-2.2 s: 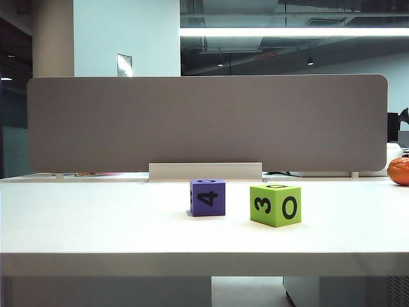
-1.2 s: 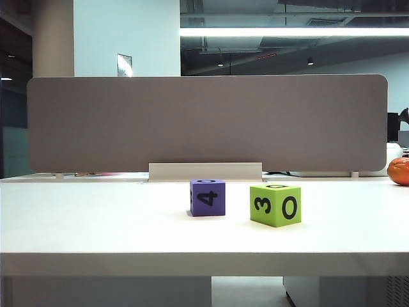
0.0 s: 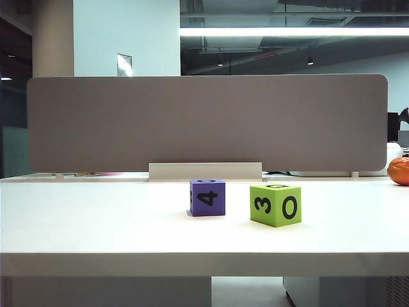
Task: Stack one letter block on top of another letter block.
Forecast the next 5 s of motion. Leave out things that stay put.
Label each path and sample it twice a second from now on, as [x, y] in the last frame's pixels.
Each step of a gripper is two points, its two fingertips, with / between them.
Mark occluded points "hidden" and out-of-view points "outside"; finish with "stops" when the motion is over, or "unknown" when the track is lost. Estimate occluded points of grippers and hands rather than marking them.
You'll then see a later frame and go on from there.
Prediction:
robot's right gripper: outside outside outside [354, 60]/[361, 63] [288, 105]/[314, 112] [280, 143]/[308, 146] [277, 174]/[313, 172] [260, 186]/[296, 182] [260, 198]/[295, 189] [256, 189]/[292, 180] [257, 210]/[292, 199]

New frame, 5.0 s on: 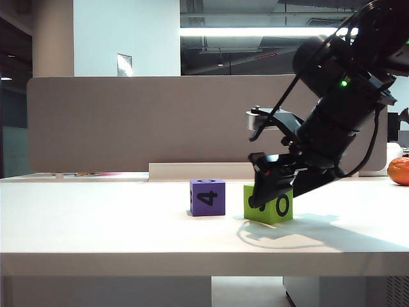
green number block: [268, 203] [260, 179] [239, 139] [218, 125] [208, 157] [208, 166] stops
robot's right gripper: [257, 209]/[291, 199] [262, 199]/[280, 194] [233, 134]/[250, 132] [209, 124]/[226, 124] [202, 162]/[220, 160] [198, 167]/[222, 165] [186, 138]/[219, 137] [219, 97]/[220, 97] [290, 63]/[290, 63] [400, 37]/[400, 37] outside

